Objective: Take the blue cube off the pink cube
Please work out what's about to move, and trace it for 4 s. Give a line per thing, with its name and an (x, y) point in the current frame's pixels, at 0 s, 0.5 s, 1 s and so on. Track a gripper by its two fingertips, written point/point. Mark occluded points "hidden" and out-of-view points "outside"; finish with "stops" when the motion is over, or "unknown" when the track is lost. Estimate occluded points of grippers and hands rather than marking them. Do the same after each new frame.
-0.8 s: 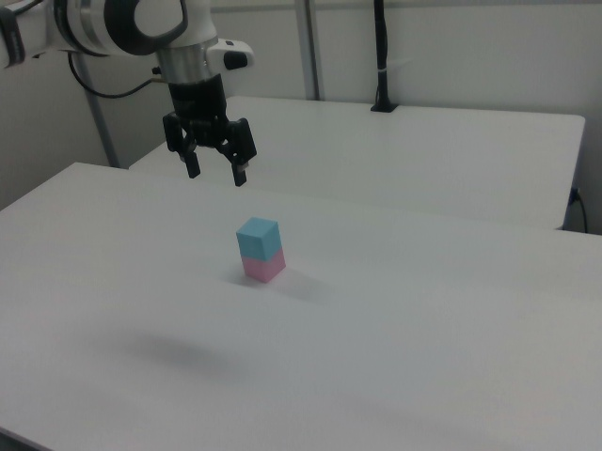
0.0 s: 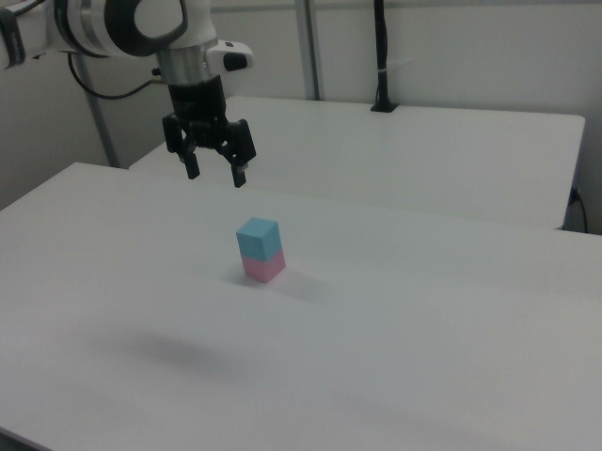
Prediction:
blue cube: (259, 239) (259, 239) (259, 239) (260, 238) (265, 234) (270, 229) (290, 244) (317, 265) (343, 286)
gripper: (240, 184)/(197, 177) (252, 192)/(211, 185) (263, 214)/(225, 208) (269, 233)/(233, 229) (275, 242)/(242, 238) (278, 238)/(255, 234) (342, 271)/(315, 269) (366, 290)/(331, 287) (343, 244)/(303, 240)

